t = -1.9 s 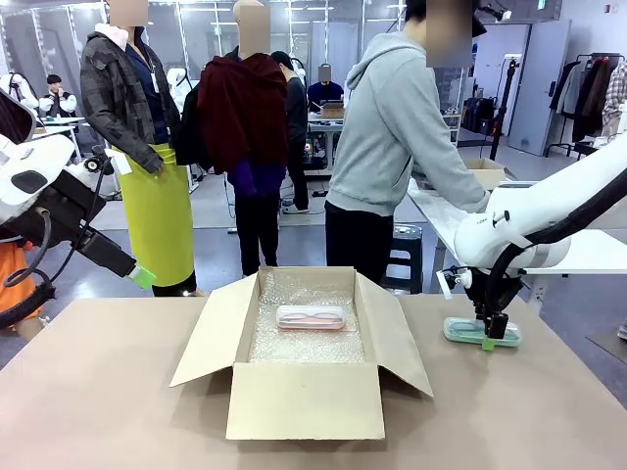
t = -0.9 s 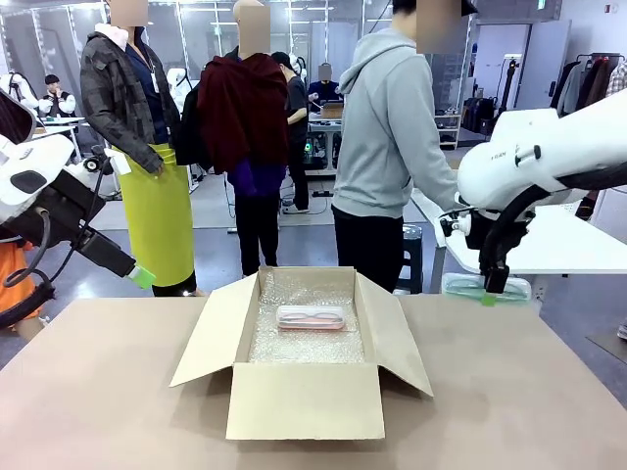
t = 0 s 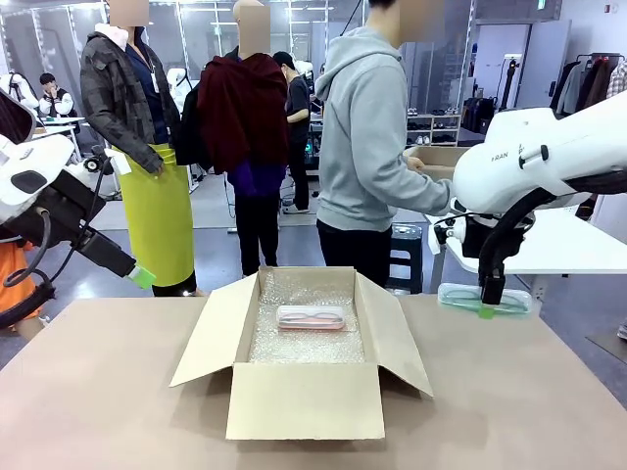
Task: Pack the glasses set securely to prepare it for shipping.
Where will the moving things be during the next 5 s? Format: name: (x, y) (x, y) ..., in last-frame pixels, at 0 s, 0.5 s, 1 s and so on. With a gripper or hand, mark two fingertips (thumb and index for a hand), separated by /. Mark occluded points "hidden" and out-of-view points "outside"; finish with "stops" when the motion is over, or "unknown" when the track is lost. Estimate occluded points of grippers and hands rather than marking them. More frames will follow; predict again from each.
green glasses case: (485, 300) (436, 282) (341, 280) (311, 318) (310, 333) (311, 347) stops
open cardboard box: (441, 170) (456, 186) (469, 198) (469, 198) (469, 198) hidden hidden hidden hidden (469, 198) hidden
clear bubble wrap sheet: (453, 212) hidden (493, 199) (463, 133) (481, 147) hidden hidden hidden hidden hidden hidden
hand on the left: (473, 192)/(484, 200) (463, 183)/(474, 190) (472, 148)/(481, 154) (452, 108)/(457, 111) (485, 114)/(490, 117) (484, 163)/(492, 171) (475, 177)/(483, 187) (470, 185)/(478, 196) (468, 185)/(477, 196) (468, 186)/(478, 197) (473, 188)/(483, 198)
hand on the right: (417, 162)/(424, 166) (428, 166)/(434, 171) outside (447, 107)/(454, 106) outside outside outside outside outside outside outside
robot's right gripper: (485, 301)/(486, 317) (441, 276)/(443, 292) (345, 278)/(346, 294) (312, 315)/(312, 332) (310, 332)/(311, 349) (311, 333)/(311, 355) (312, 329)/(311, 354) (312, 330)/(311, 355) (311, 326)/(309, 350) (353, 285)/(337, 308) (431, 303)/(402, 317)

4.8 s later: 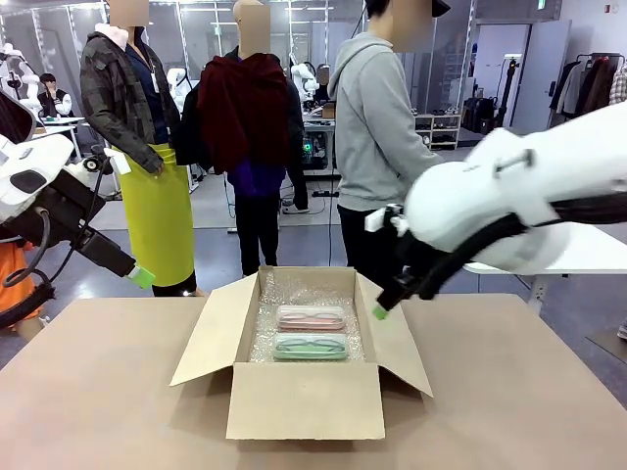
robot's left gripper: (150, 283)/(131, 267) (150, 283)/(131, 267) (150, 283)/(131, 267) (150, 283)/(131, 267) (150, 283)/(131, 267) (150, 283)/(131, 267) (146, 284)/(124, 274) (140, 285)/(120, 299) (169, 307)/(154, 329) (182, 321)/(172, 349) (200, 320)/(194, 352)
robot's right gripper: (400, 297)/(374, 314) (469, 304)/(437, 315) (515, 290)/(480, 298) stops

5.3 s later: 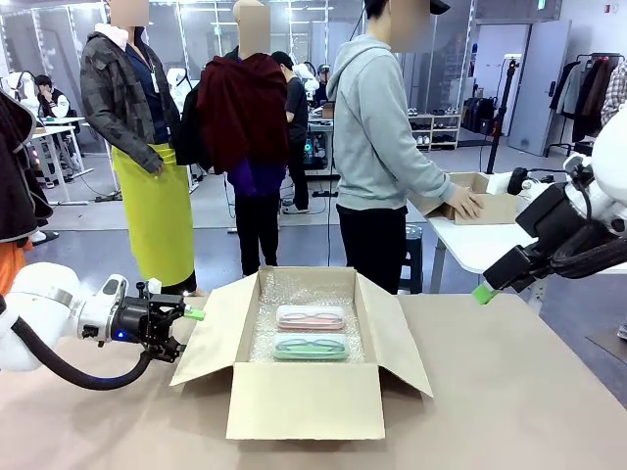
green glasses case: (311, 347) (311, 347) (311, 347) (312, 349) (305, 349) (269, 343) (202, 343) (147, 350) (114, 354) stops
pink glasses case: (311, 317) (311, 317) (311, 317) (313, 320) (307, 320) (273, 315) (209, 314) (159, 320) (129, 324) stops
open cardboard box: (306, 348) (305, 347) (303, 347) (303, 350) (295, 350) (255, 344) (179, 344) (125, 351) (92, 355) stops
open cardboard box: (469, 198) (469, 198) (469, 198) (469, 198) (469, 198) (469, 198) (469, 198) (469, 192) (473, 182) (473, 175) (441, 200)
hand on the left: (472, 192)/(484, 203) (472, 192)/(484, 203) (472, 192)/(484, 203) (472, 192)/(484, 203) (472, 192)/(484, 203) (472, 192)/(484, 204) (468, 197)/(473, 213) (459, 190)/(468, 204) (460, 181)/(474, 192) (451, 175)/(470, 184) (402, 187)/(418, 196)
hand on the right: outside outside outside outside outside outside outside outside (448, 164)/(458, 162) (457, 161)/(467, 158) (433, 181)/(445, 178)
robot's left gripper: (207, 322)/(202, 351) (208, 323)/(206, 344) (203, 325)/(203, 329) (205, 325)/(205, 326) (203, 327)/(203, 328) (164, 322)/(164, 323) (89, 320)/(89, 321) (6, 327)/(6, 328) outside outside outside

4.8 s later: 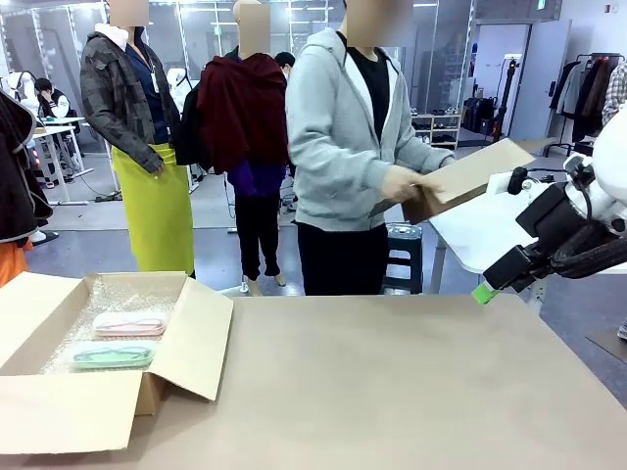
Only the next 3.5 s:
open cardboard box: (460, 183) (411, 225) (361, 266) (312, 307) (302, 334) (292, 360) stops
clear bubble wrap sheet: hidden hidden hidden (311, 298) (302, 317) (293, 337) stops
hand on the left: (423, 178)/(443, 189) (369, 199)/(380, 207) (315, 220)/(317, 224) (262, 241)/(254, 242) (249, 258)/(240, 260) (236, 276)/(226, 279) (258, 274)/(251, 284) (323, 275)/(315, 285)
hand on the right: (446, 169)/(458, 166) (415, 198)/(427, 196) (384, 226)/(396, 225) (353, 255)/(365, 254) (344, 261)/(357, 266) (335, 268)/(349, 278) (385, 266)/(394, 267) (396, 250)/(403, 251)
robot's left gripper: outside outside outside (39, 209)/(29, 205) (48, 248)/(41, 234) stops

